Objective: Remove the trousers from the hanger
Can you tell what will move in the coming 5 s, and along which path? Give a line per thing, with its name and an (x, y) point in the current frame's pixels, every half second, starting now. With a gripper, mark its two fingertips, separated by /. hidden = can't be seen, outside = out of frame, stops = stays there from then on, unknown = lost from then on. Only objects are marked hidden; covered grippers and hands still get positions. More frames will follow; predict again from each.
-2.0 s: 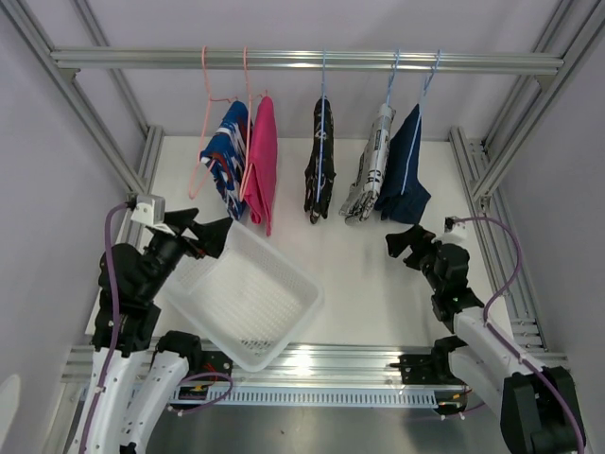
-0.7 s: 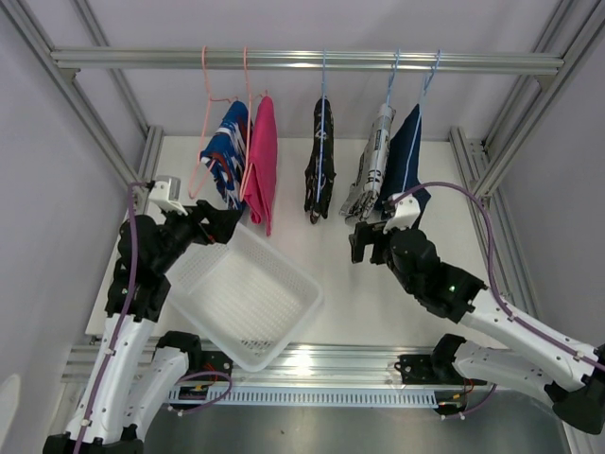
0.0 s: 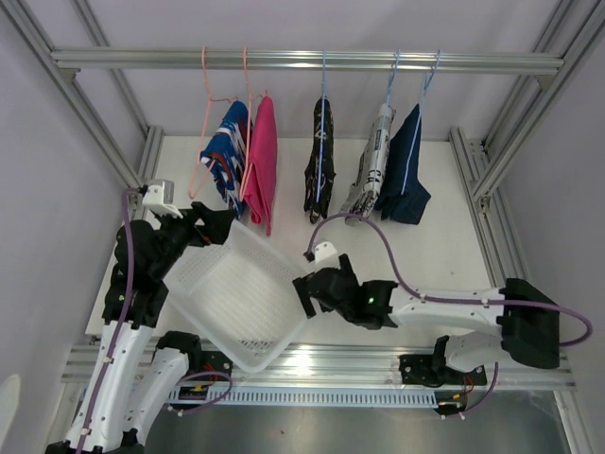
white plastic basket: (240, 293) (234, 291) (240, 280) (258, 270) (267, 266) (268, 275) (266, 280) (265, 281) (263, 283) (270, 279) (295, 275)
blue, white and red patterned trousers: (228, 159) (228, 158) (230, 155) (234, 150) (237, 149) (232, 156) stops
pink wire hanger: (211, 128) (211, 128) (213, 127) (218, 127) (223, 125) (218, 126) stops
magenta trousers: (262, 165) (262, 165) (262, 162) (268, 155) (267, 152) (263, 158) stops
black white-speckled trousers: (320, 162) (320, 162) (320, 162) (320, 162) (320, 147) (322, 158) (315, 162) (317, 167) (319, 170) (310, 154) (317, 163)
robot's right gripper: (305, 297)/(335, 281) (294, 296)/(311, 290) (299, 277)/(306, 274) (333, 255)/(338, 252) (341, 256)/(345, 253) (337, 252)/(358, 242) (326, 259)/(353, 259) (323, 284)/(349, 289) (327, 304)/(335, 306) (332, 299)/(337, 300) (367, 281)/(372, 282)

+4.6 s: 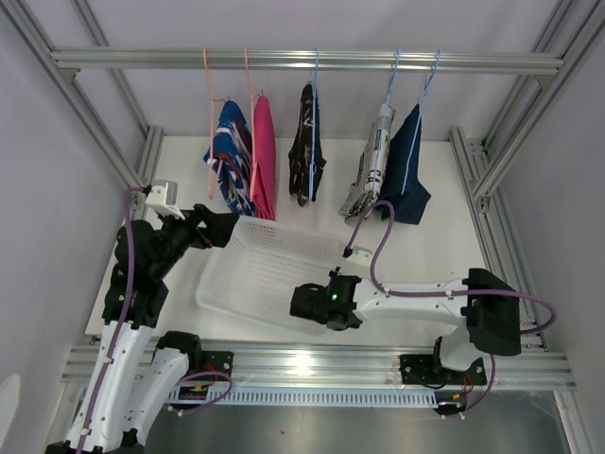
white plastic basket: (276, 275) (302, 274) (300, 275) (297, 270) (308, 270) (315, 270) stops
black white-speckled trousers: (306, 147) (321, 169) (310, 158) (318, 163) (318, 163) (309, 162) (316, 162) (309, 162) (316, 162) (317, 162) (310, 162)
robot's left gripper: (208, 211)/(237, 214) (208, 211)/(237, 214) (208, 211)/(237, 214) (208, 211)/(237, 214) (208, 212)/(236, 214) (201, 211)/(230, 211) (165, 202)/(200, 196) (138, 116)/(181, 111) (202, 126)/(237, 123) (220, 155)/(249, 152) (217, 148)/(234, 145)
robot's right gripper: (341, 293)/(346, 294) (370, 278)/(375, 278) (364, 271)/(369, 271) (361, 271)/(366, 271) (366, 283)/(394, 281) (358, 243)/(391, 243) (366, 260)/(397, 260) (360, 263)/(390, 262) stops

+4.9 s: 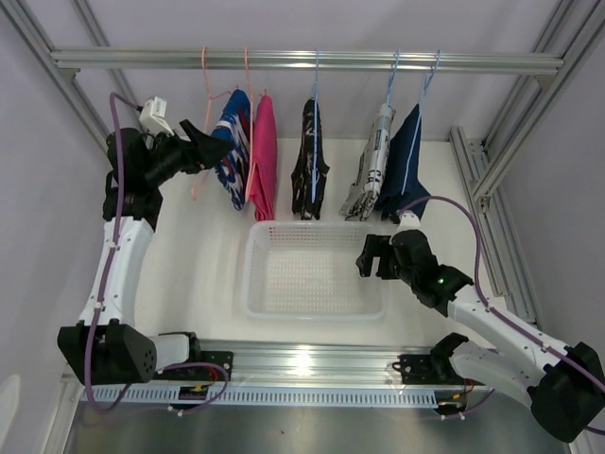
blue, white and red patterned trousers: (233, 149) (243, 139) (250, 134) (236, 148) (226, 155) (218, 155) (210, 166) (201, 185) (191, 205) (188, 211) (188, 209)
pink wire hanger: (212, 125) (219, 125) (221, 125) (212, 126) (202, 125) (194, 125) (186, 138) (176, 160) (166, 181) (165, 188) (167, 186)
robot's left gripper: (215, 148)/(232, 144) (235, 145)/(235, 145) (229, 143)/(229, 143) (221, 143)/(221, 143) (213, 139)/(213, 139) (203, 126)/(203, 126) (189, 163)/(189, 163) (188, 191)/(188, 191) (171, 197)/(171, 197) stops
robot's right gripper: (358, 261)/(386, 261) (359, 261)/(387, 261) (360, 264)/(389, 264) (360, 263)/(389, 264) (358, 261)/(386, 262) (356, 261)/(384, 262) (358, 259)/(387, 258) (329, 249)/(360, 236) (249, 276)/(277, 252) (218, 268)/(243, 245) (193, 246)/(215, 225)

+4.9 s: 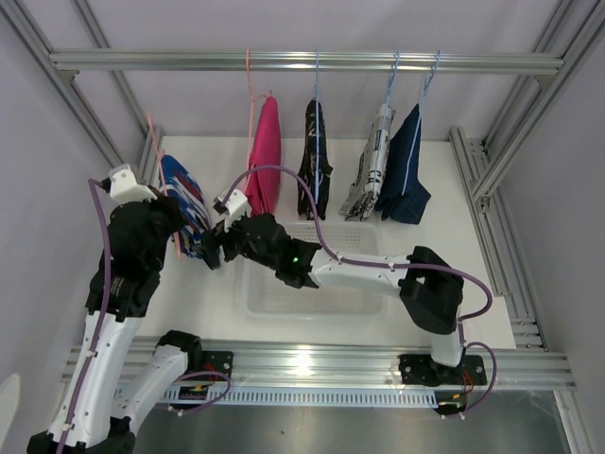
blue, white and red patterned trousers: (187, 209) (190, 211) (193, 212) (195, 212) (193, 212) (193, 212) (197, 215) (201, 217) (203, 220) (206, 222) (206, 214)
magenta trousers: (265, 158) (270, 148) (279, 143) (284, 136) (282, 136) (283, 136) (286, 135) (285, 141) (284, 149) (283, 157) (291, 156)
pink wire hanger: (254, 124) (255, 117) (260, 113) (261, 112) (261, 112) (262, 112) (263, 112) (267, 114) (271, 117) (275, 121) (287, 122)
robot's right gripper: (195, 246)/(217, 225) (187, 245)/(206, 226) (180, 233)/(199, 215) (184, 225)/(203, 209) (182, 217)/(194, 207) (185, 213)/(188, 211) (188, 215)/(190, 213) (192, 219)/(195, 217) (193, 220)/(196, 218) (200, 215)/(203, 213) (206, 208)/(209, 206)

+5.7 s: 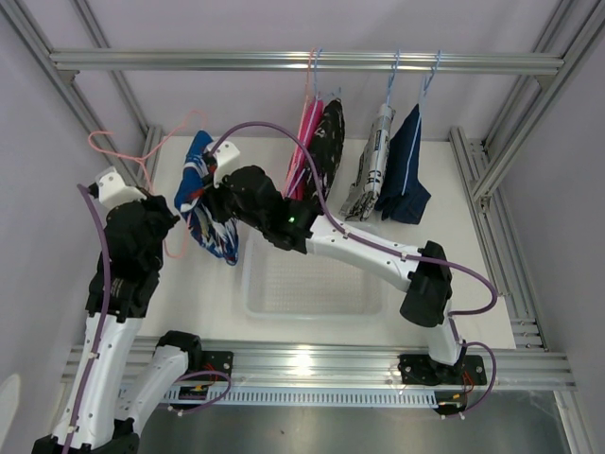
blue, white and red patterned trousers: (206, 201) (208, 201) (196, 234) (196, 233) (199, 232) (203, 232) (204, 231) (205, 230) (206, 228) (210, 227) (209, 220)
pink wire hanger: (165, 174) (166, 176) (162, 205) (161, 206) (162, 204) (170, 204) (173, 204) (175, 204) (176, 202) (175, 199) (171, 197)
robot's left gripper: (161, 197)/(161, 197) (162, 200)/(162, 200) (167, 217)/(167, 217) (166, 217)/(166, 217) (168, 217)/(168, 217) (176, 217)/(176, 217) (180, 218)/(180, 218) (182, 216)/(182, 216) (182, 216)/(182, 216) (176, 212)/(176, 212) (172, 210)/(172, 210)
robot's right gripper: (202, 195)/(205, 193) (202, 197)/(206, 194) (193, 168)/(193, 168) (207, 222)/(230, 206) (204, 227)/(225, 210) (192, 249)/(210, 228) (191, 239)/(208, 222) (193, 227)/(204, 218) (196, 223)/(198, 221) (200, 210)/(203, 209) (199, 192)/(201, 190)

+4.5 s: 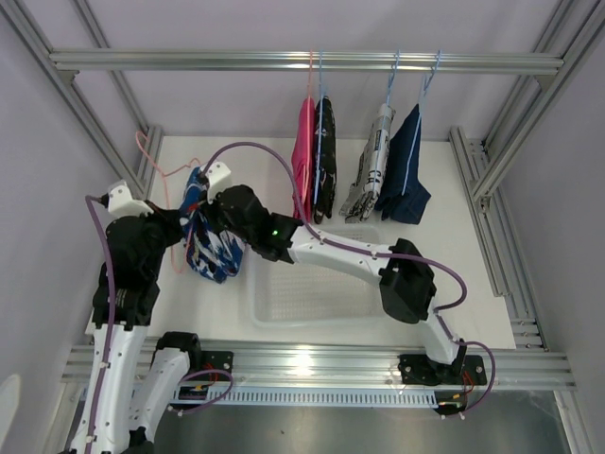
blue, white and red patterned trousers: (210, 227) (209, 219) (205, 201) (217, 178) (234, 171) (277, 163) (317, 194) (356, 227) (357, 251) (327, 266) (297, 281)
pink wire hanger: (175, 199) (170, 197) (170, 196) (174, 194) (188, 196) (198, 199) stops
pink wire hanger: (309, 125) (309, 125) (309, 125) (309, 125) (309, 125) (309, 125) (318, 124) (327, 124) (327, 126) (319, 126) (311, 126)
light blue wire hanger: (320, 126) (320, 126) (320, 126) (320, 126) (320, 126) (320, 126) (327, 124) (334, 122) (334, 124) (329, 125) (324, 127)
robot's left gripper: (176, 211)/(176, 211) (172, 210)/(172, 210) (172, 210)/(172, 210) (178, 207)/(178, 207) (194, 210)/(194, 210) stops
robot's right gripper: (201, 209)/(203, 207) (198, 189)/(201, 187) (200, 165)/(203, 163) (219, 142)/(222, 140) (228, 134)/(231, 132) (277, 117)/(281, 115) (323, 208)/(326, 206) (369, 212)/(372, 210) (366, 223)/(369, 222) (296, 261)/(306, 253) (262, 296)/(278, 272)

